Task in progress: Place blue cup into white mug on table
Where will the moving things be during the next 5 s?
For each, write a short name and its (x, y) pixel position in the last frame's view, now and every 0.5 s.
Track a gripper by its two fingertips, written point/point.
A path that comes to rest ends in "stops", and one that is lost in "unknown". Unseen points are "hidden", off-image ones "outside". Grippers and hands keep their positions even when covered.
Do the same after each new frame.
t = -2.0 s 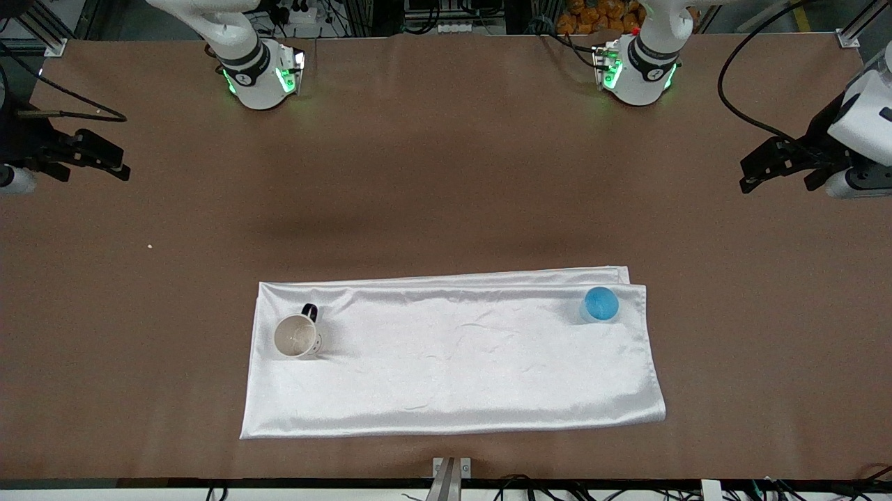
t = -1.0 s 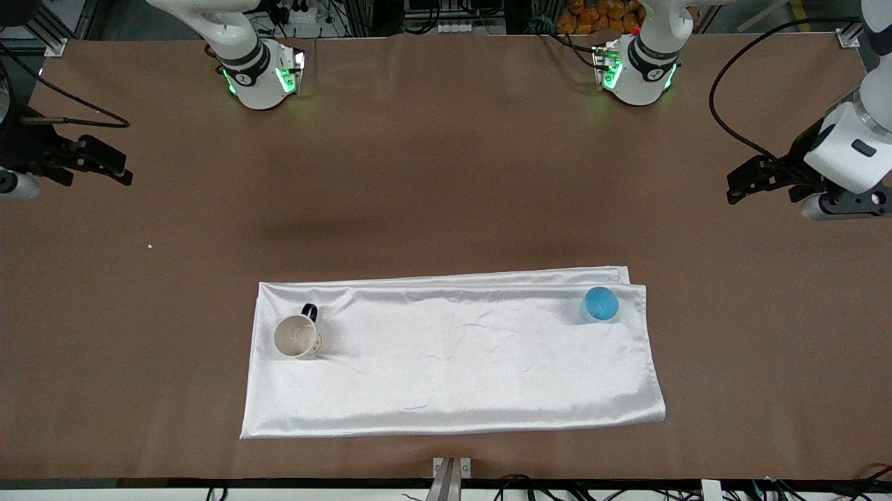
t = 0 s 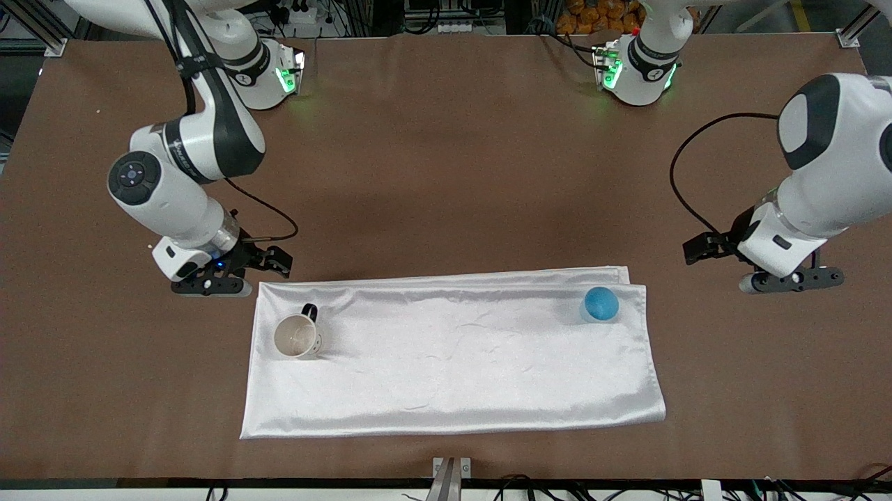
white mug with black handle: (298, 334) (298, 334) (298, 334) (300, 338) (299, 348) (288, 350) (272, 338) (279, 299) (327, 252) (387, 213) (407, 201)
left gripper: (286, 274)/(288, 262) (300, 302)/(307, 289) (309, 317)/(322, 306) (309, 322)/(322, 315) (306, 328)/(316, 324) (297, 327)/(305, 323) (282, 314)/(290, 310) (287, 275)/(295, 271) (330, 229)/(339, 227) (391, 192)/(399, 189) (411, 180)/(419, 178)
right gripper: (687, 263)/(686, 249) (647, 291)/(644, 278) (620, 299)/(617, 287) (612, 301)/(609, 288) (605, 302)/(604, 288) (601, 300)/(604, 288) (603, 297)/(607, 288) (605, 299)/(609, 290) stops

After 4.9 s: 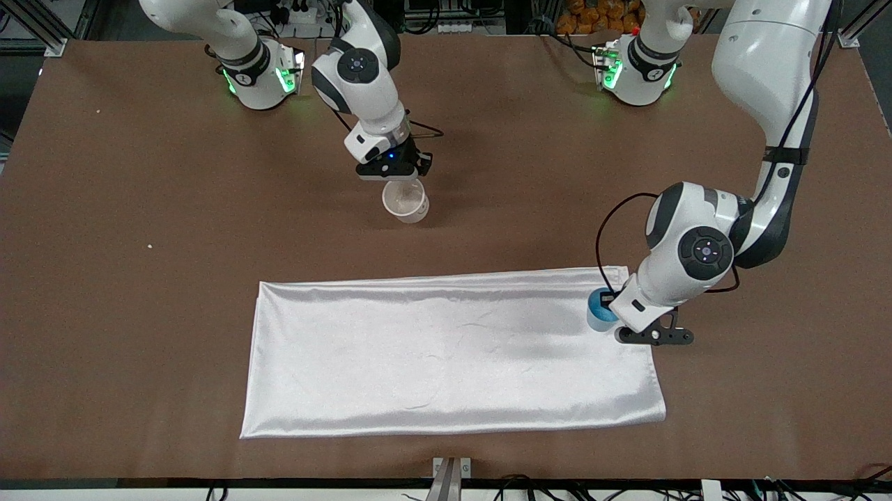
blue cup: (604, 309) (601, 306) (606, 298) (574, 284) (525, 263) (474, 234) (440, 223) (409, 211) stops
left gripper: (410, 178)/(418, 177) (414, 186)/(422, 185) (413, 191)/(435, 191) (406, 186)/(424, 188) (353, 225)/(365, 227) (280, 262)/(291, 259) (227, 274)/(234, 263) (234, 264)/(238, 251) (230, 252)/(234, 240) (215, 242)/(218, 228) (203, 228)/(205, 214)
right gripper: (605, 305)/(609, 296) (602, 302)/(606, 294) (609, 294)/(613, 285) (577, 278)/(581, 270) (527, 256)/(531, 248) (475, 230)/(479, 221) (442, 217)/(446, 209) (412, 207)/(416, 198) stops

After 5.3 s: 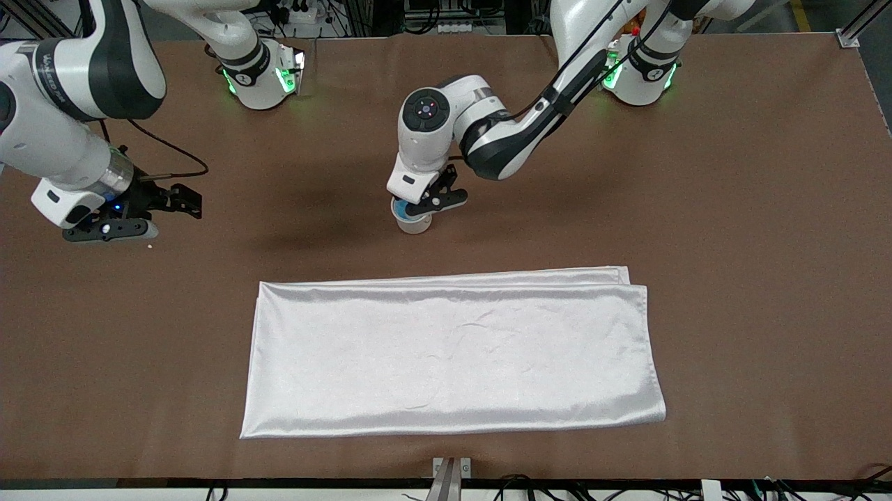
left gripper: (198, 217)/(199, 203) (160, 198)/(159, 184) (122, 182)/(118, 168) (107, 177)/(103, 163) (107, 177)/(103, 164) (107, 181)/(103, 167) (110, 185)/(106, 171) (112, 188)/(108, 174) stops
right gripper: (408, 207)/(418, 193) (466, 233)/(465, 218) (544, 255)/(534, 240) (627, 268)/(620, 251) (678, 260)/(675, 243) (717, 238)/(716, 221) (734, 222)/(734, 205) (734, 213)/(734, 195) (734, 208)/(734, 190) (736, 204)/(736, 186) (739, 202)/(739, 184)

